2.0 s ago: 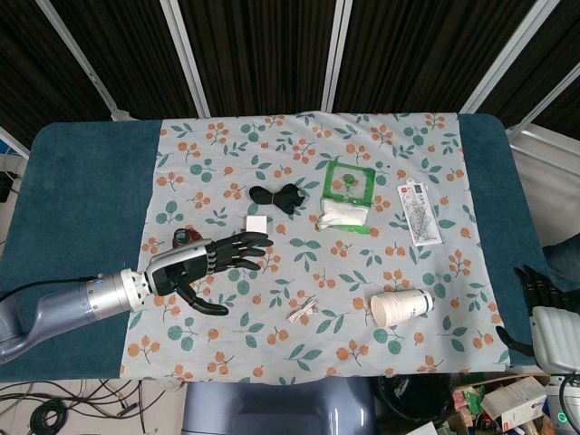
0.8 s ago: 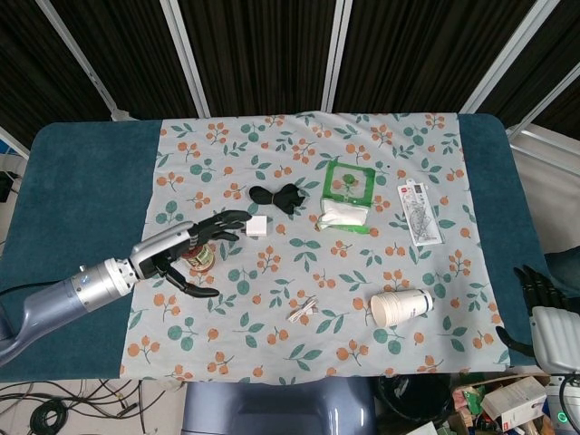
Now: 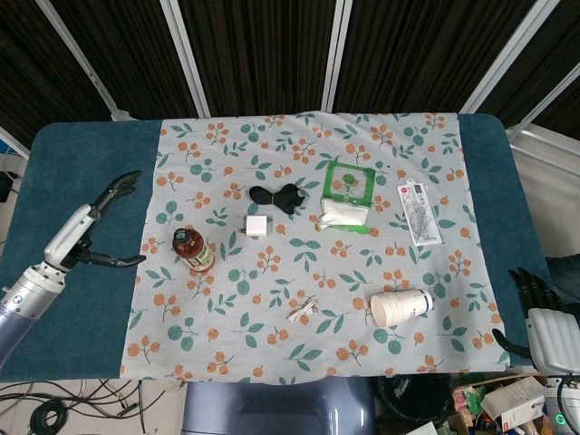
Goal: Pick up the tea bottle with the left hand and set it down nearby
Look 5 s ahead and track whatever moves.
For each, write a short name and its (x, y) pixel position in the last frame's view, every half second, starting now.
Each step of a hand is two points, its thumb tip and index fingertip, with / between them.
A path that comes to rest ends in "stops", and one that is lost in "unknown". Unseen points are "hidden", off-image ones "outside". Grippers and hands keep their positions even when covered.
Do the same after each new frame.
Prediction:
brown tea bottle: (194, 250) (194, 250) (194, 250) (194, 250) (195, 249) (198, 241) (207, 228) (207, 218) (226, 227) (183, 206) (197, 231)
left robot hand: (145, 258)/(141, 171) (148, 267)/(141, 198) (170, 270)/(167, 210) (195, 271)/(196, 213) (204, 262)/(211, 222) (208, 252)/(217, 227) (207, 246)/(227, 211) (208, 238)/(233, 209) (239, 245)/(253, 210) (179, 210)/(207, 170) (202, 244)/(223, 210)

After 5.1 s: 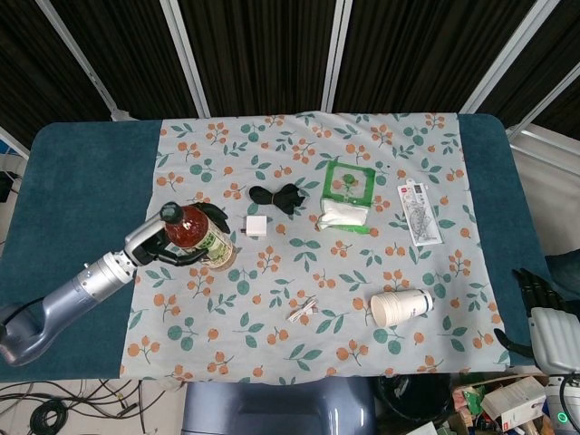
brown tea bottle: (200, 236) (220, 239) (236, 225) (230, 227) (214, 242) (222, 247) (228, 249) (232, 254) stops
left robot hand: (207, 251)/(227, 217) (228, 256)/(243, 225) (245, 236)/(258, 204) (236, 233)/(254, 200) (221, 254)/(241, 222) (231, 257)/(245, 229) (238, 259)/(248, 231) (242, 270)/(247, 224) (229, 278)/(234, 219) (187, 272)/(192, 210) (119, 280)/(115, 216)

